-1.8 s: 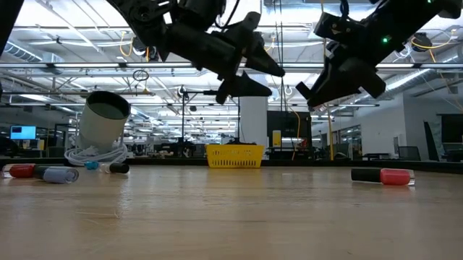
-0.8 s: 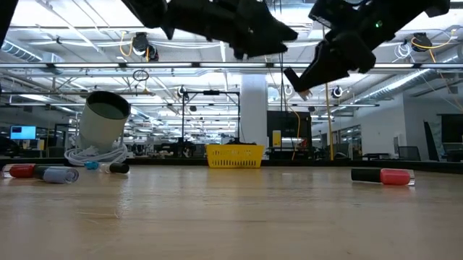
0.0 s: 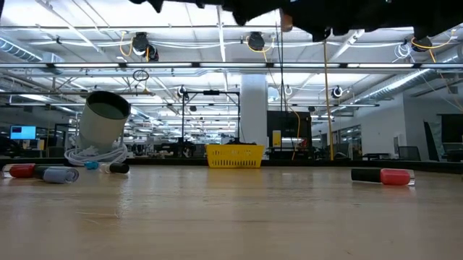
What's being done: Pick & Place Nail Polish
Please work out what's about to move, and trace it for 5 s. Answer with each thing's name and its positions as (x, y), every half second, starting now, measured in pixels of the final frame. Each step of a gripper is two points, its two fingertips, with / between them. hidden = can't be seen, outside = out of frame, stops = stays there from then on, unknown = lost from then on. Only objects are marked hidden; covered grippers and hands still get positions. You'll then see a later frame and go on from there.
pale pink nail polish bottle: (285, 9) (287, 6) (286, 7) (281, 12) (260, 31) (243, 93) (232, 137) hidden hidden hidden hidden
robot's left gripper: (290, 0)/outside (300, 6)/outside outside outside (280, 14)/(281, 12) (255, 93)/(256, 92) (241, 137)/(243, 136) (238, 140)/(243, 139) (250, 110)/(254, 104) (277, 49)/(280, 45) (275, 51)/(279, 48)
robot's right gripper: (286, 11)/(283, 16) (288, 6)/(284, 12) (288, 6)/(284, 12) (288, 7)/(285, 11) (291, 58)/(289, 64) (302, 42)/(299, 50) (303, 46)/(300, 53) (303, 46)/(300, 53) (324, 42)/(314, 49) outside/(462, 134) outside

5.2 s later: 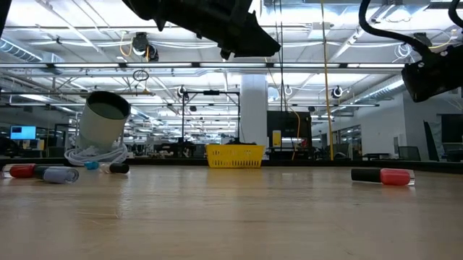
dark green nail polish bottle: hidden hidden hidden (456, 121) (414, 99) (361, 71) hidden hidden hidden (339, 50) (338, 62)
robot's left gripper: (275, 53)/(279, 49) (273, 57)/(277, 54) (272, 60)/(275, 56) (271, 61)/(275, 57) (270, 63)/(274, 60) (266, 67)/(271, 65) (265, 69)/(270, 66) (266, 69)/(270, 66) (266, 71)/(270, 68) (269, 76)/(273, 73) (270, 73)/(275, 69)
robot's right gripper: outside outside outside outside (372, 92)/(373, 92) (330, 81)/(330, 83) (372, 16)/(365, 22) outside outside outside (335, 76)/(336, 78)

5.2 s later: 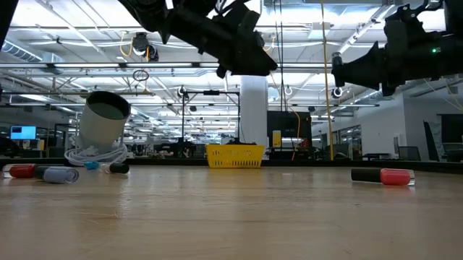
dark green nail polish bottle: (338, 70) (339, 47) (326, 36) (311, 28) (304, 23) (303, 24) (295, 31) (284, 41) (266, 62) (244, 91) (221, 121)
robot's left gripper: (270, 73)/(276, 68) (306, 35)/(310, 18) (309, 30)/(316, 10) (311, 28)/(317, 6) (311, 27)/(317, 7) (313, 21)/(315, 10) (314, 18)/(315, 11) (303, 25)/(307, 20) (261, 81)/(265, 79) (234, 109)/(239, 107) (227, 121)/(232, 119)
robot's right gripper: (334, 72)/(334, 74) (334, 51)/(332, 54) (321, 41)/(319, 44) (303, 31)/(302, 34) (301, 25)/(300, 28) (300, 27)/(299, 30) (300, 29)/(299, 32) (299, 52)/(299, 61) (301, 64)/(300, 73) (299, 67)/(299, 75) (298, 68)/(298, 76)

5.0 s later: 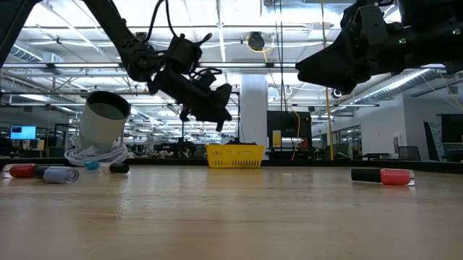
dark green nail polish bottle: (221, 121) (222, 139) hidden hidden hidden hidden hidden hidden hidden hidden hidden
coral red nail polish bottle: (383, 176) (383, 176) (383, 176) (383, 176) (383, 176) (383, 176) (383, 176) (366, 152) (345, 122) (323, 92) (309, 73)
robot's left gripper: (227, 121)/(232, 119) (227, 139)/(233, 138) (223, 142)/(234, 139) (221, 144)/(234, 141) (222, 144)/(235, 141) (222, 144)/(236, 141) (222, 144)/(236, 141) (222, 144)/(236, 141) (222, 144)/(236, 141) (230, 139)/(244, 134) (257, 93)/(261, 73)
robot's right gripper: (298, 68)/(298, 76) (298, 68)/(298, 76) (298, 68)/(298, 76) (300, 72)/(299, 80) (354, 108)/(347, 114) (389, 147)/(381, 151) (391, 171)/(382, 172) (402, 189)/(395, 188) (375, 128)/(368, 131) (323, 88)/(322, 85) (309, 78)/(309, 72)

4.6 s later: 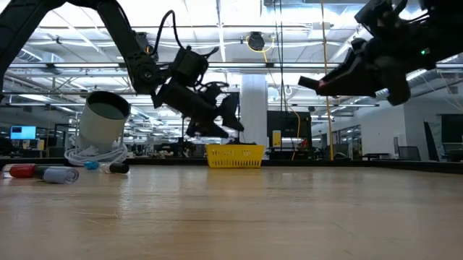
coral red nail polish bottle: (319, 86) (309, 73) (309, 69) (307, 56) hidden hidden (326, 63) (306, 73) (305, 69) (306, 70) (307, 73)
robot's left gripper: (232, 135)/(245, 129) (263, 84)/(266, 61) (277, 68)/(282, 44) (274, 76)/(281, 55) (273, 80)/(281, 60) (273, 81)/(281, 60) (271, 84)/(280, 62) (274, 79)/(284, 53) (289, 77)/(301, 51) (315, 73)/(327, 45) (322, 82)/(336, 56)
robot's right gripper: (319, 89)/(319, 85) (309, 78)/(309, 72) (309, 77)/(309, 72) (312, 46)/(307, 46) outside outside (316, 71)/(310, 73) (306, 72)/(305, 68) (306, 73)/(305, 69) (306, 73)/(305, 69) (308, 76)/(307, 72)

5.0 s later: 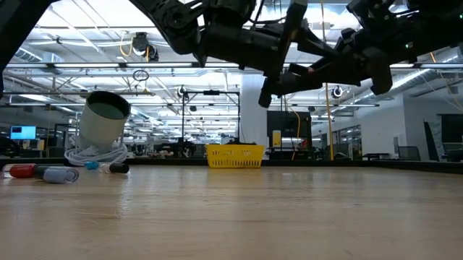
coral red nail polish bottle: (307, 73) (292, 67) (276, 61) hidden hidden hidden (200, 4) (228, 66) (223, 116) (223, 131) hidden
robot's left gripper: (322, 82)/(336, 56) (324, 76)/(326, 71) (297, 61)/(300, 57) (254, 66)/(256, 63) (239, 31)/(236, 26) outside outside (251, 60)/(250, 54) (234, 118)/(237, 117) (232, 136)/(237, 134) (223, 134)/(237, 128)
robot's right gripper: (308, 76)/(307, 72) (309, 77)/(309, 72) (315, 51)/(315, 52) (336, 16)/(332, 27) (338, 14)/(334, 23) (338, 17)/(334, 26) (338, 19)/(334, 28) (338, 19)/(334, 28) (336, 20)/(332, 28) (336, 21)/(333, 29) (337, 42)/(336, 42)

